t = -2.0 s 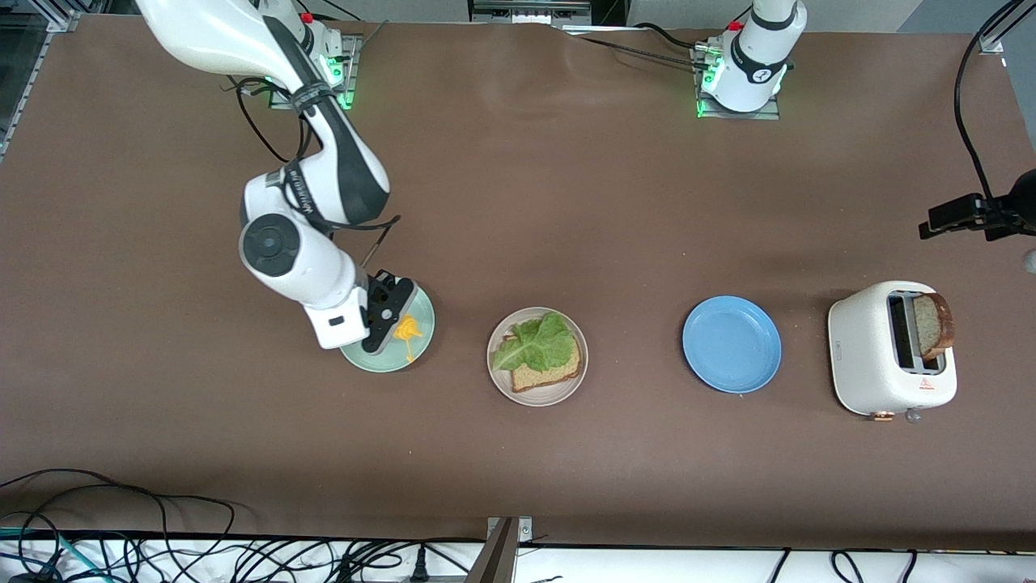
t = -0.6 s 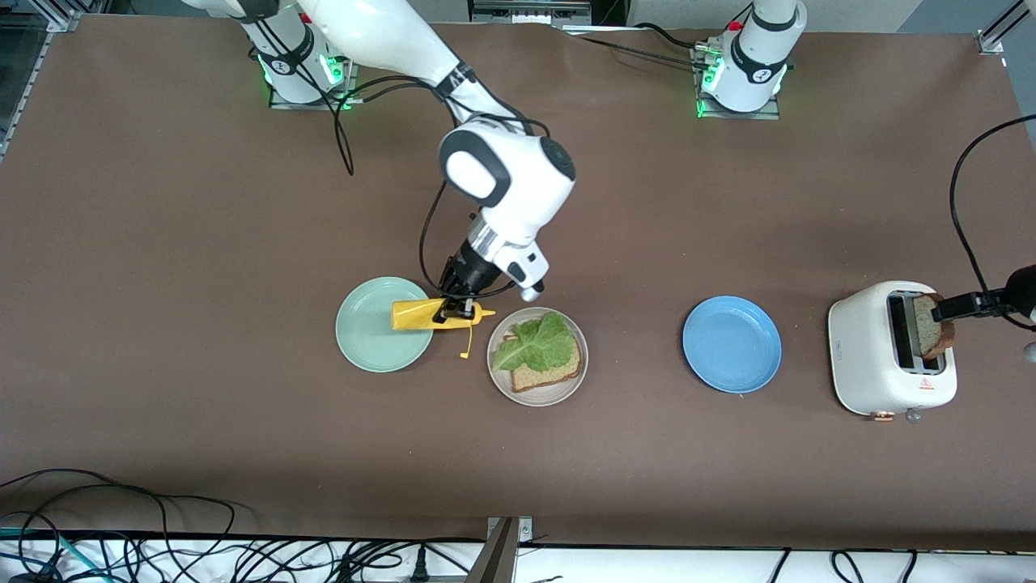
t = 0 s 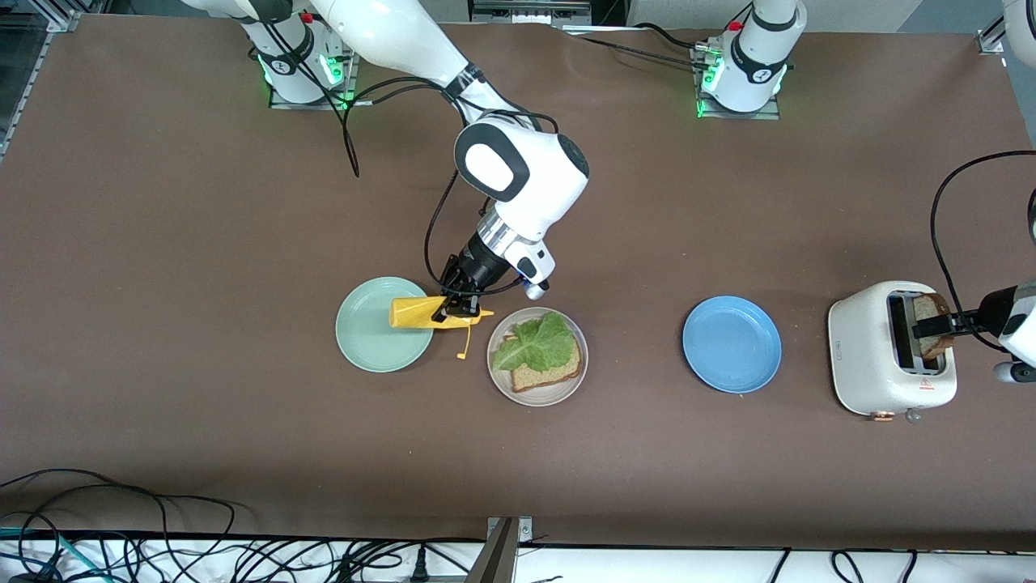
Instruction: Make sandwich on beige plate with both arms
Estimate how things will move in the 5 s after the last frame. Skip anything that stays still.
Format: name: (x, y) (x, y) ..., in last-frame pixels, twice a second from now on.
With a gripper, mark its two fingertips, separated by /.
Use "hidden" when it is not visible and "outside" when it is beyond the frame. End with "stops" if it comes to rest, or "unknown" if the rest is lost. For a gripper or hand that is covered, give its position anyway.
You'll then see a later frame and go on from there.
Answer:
yellow mustard bottle: (429, 313) (407, 314) (395, 322) (358, 330) (320, 329) (295, 318) (287, 308) (292, 303) stops
slice of bread: (931, 325) (934, 325) (936, 325) (939, 325) (947, 325) (954, 325) (917, 330) (846, 339) (773, 346) (696, 343) (621, 343)
robot's left gripper: (916, 332)/(967, 327) (925, 331)/(956, 329) (943, 329)/(950, 328) (943, 329)/(948, 329) (966, 324)/(971, 324) (981, 319)/(987, 319) (949, 327)/(954, 326) (875, 338)/(879, 337) (800, 343)/(802, 342) (725, 338)/(727, 337) (641, 342)/(642, 341)
robot's right gripper: (435, 320)/(434, 318) (416, 320)/(417, 317) (385, 319)/(387, 316) (349, 324)/(350, 321) (317, 331)/(318, 327) (303, 319)/(303, 316) (296, 308)/(295, 305) (306, 300)/(305, 297) (301, 315)/(297, 281) (254, 318)/(252, 274) (187, 299)/(191, 253)

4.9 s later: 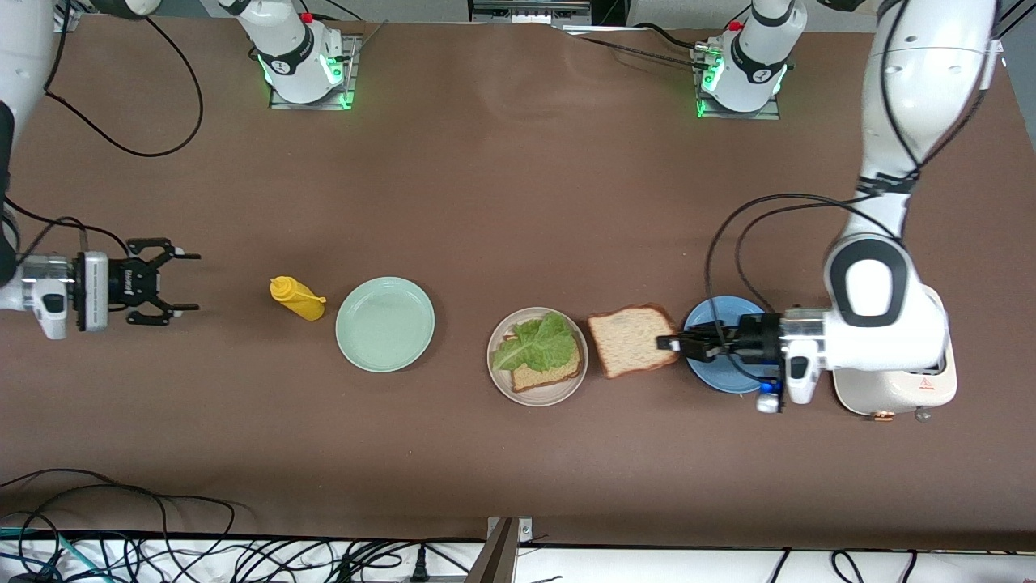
slice of bread: (633, 340) (567, 354) (543, 364) (534, 366) (541, 363) stops
robot's left gripper: (656, 341)/(658, 340) (593, 352)/(594, 350) (566, 361)/(566, 358) (556, 360)/(556, 358) (563, 355)/(569, 351) (588, 354)/(609, 345) (627, 357)/(654, 350) (716, 355)/(753, 351) (774, 361)/(819, 358) (839, 313)/(894, 314) (870, 238)/(929, 242)
robot's right gripper: (197, 304)/(199, 257) (139, 278)/(158, 237) (88, 245)/(132, 215) (82, 217)/(143, 208) (86, 196)/(149, 197) (94, 204)/(158, 203) (92, 206)/(152, 206) (95, 205)/(155, 205) (90, 205)/(152, 205) stops

